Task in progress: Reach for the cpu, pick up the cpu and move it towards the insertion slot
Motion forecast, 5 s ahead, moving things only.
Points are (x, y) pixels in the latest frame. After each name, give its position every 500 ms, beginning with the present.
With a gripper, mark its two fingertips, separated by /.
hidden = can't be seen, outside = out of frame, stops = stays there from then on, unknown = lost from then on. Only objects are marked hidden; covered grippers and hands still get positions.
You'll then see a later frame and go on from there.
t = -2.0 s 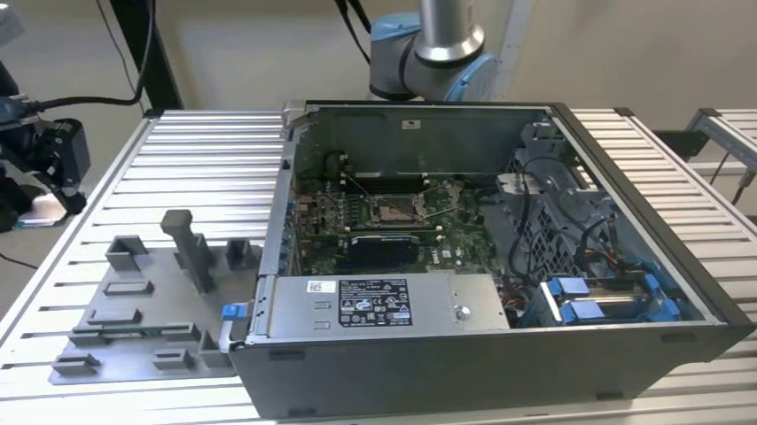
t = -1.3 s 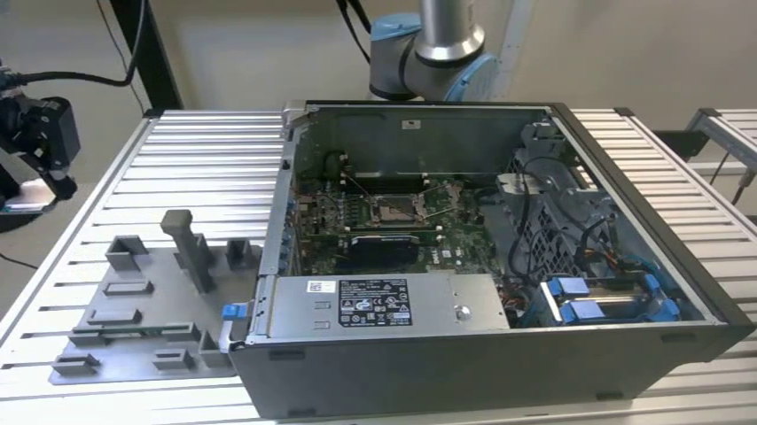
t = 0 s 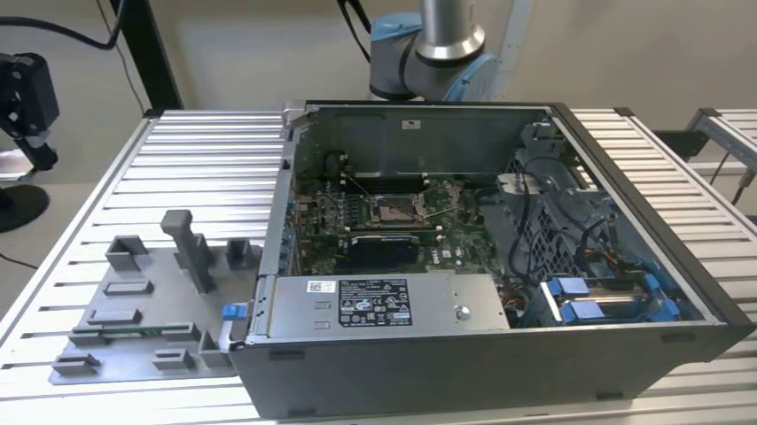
square silver CPU chip: (7, 164) (2, 153) (0, 146) (0, 142) (5, 141) (9, 141) (30, 141) (53, 141) (75, 140) (97, 139) (118, 139)
black two-finger gripper: (0, 163)/(44, 164) (0, 152)/(35, 153) (0, 145)/(30, 146) (0, 141)/(26, 141) (0, 141)/(37, 140) (0, 141)/(49, 139) (8, 140)/(69, 139) (30, 139)/(90, 139) (52, 139)/(111, 139) (73, 139)/(132, 138) (94, 139)/(152, 138)

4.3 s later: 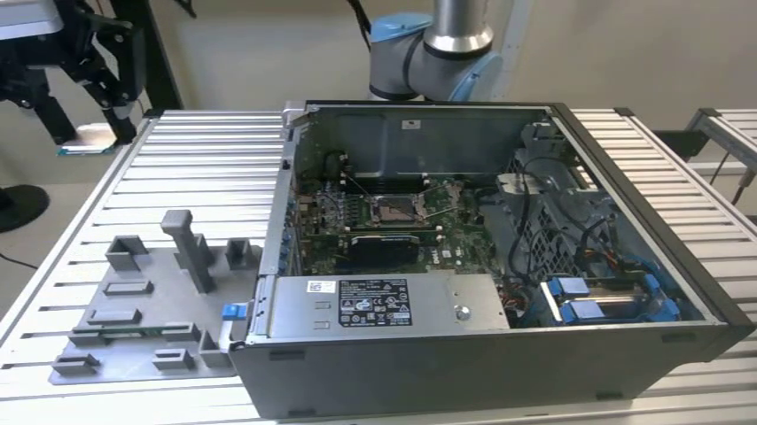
square silver CPU chip: (89, 139) (110, 139) (130, 139) (151, 139) (172, 139) (193, 139) (214, 139) (235, 138) (256, 138) (281, 138) (306, 137)
black two-finger gripper: (65, 139)/(124, 138) (86, 139)/(144, 138) (106, 139)/(164, 138) (127, 138)/(183, 138) (147, 138)/(203, 138) (168, 138)/(223, 138) (189, 138)/(244, 138) (209, 138)/(264, 138) (230, 138)/(284, 138) (254, 138)/(308, 138) (279, 138)/(333, 138)

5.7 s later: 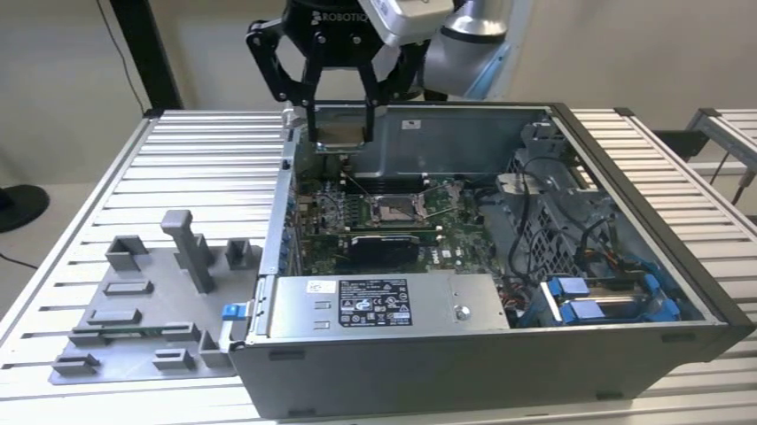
square silver CPU chip: (339, 137) (365, 136) (393, 136) (408, 136) (416, 136) (417, 136) (417, 131) (416, 125) (415, 117) (412, 109) (411, 100)
black two-finger gripper: (313, 138)/(368, 138) (339, 138)/(392, 138) (367, 138)/(419, 138) (382, 138)/(434, 138) (390, 138)/(442, 138) (391, 138)/(443, 139) (391, 133)/(442, 135) (391, 128)/(441, 129) (390, 120)/(438, 121) (389, 110)/(436, 111) (388, 101)/(434, 102)

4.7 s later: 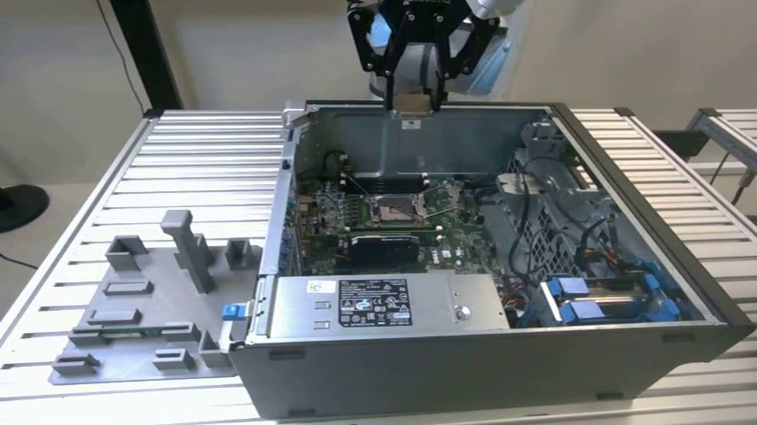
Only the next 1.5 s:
square silver CPU chip: (412, 105) (410, 96) (408, 88) (406, 80)
black two-finger gripper: (389, 106)/(435, 107) (387, 97)/(433, 98) (386, 88)/(430, 90) (384, 80)/(427, 81)

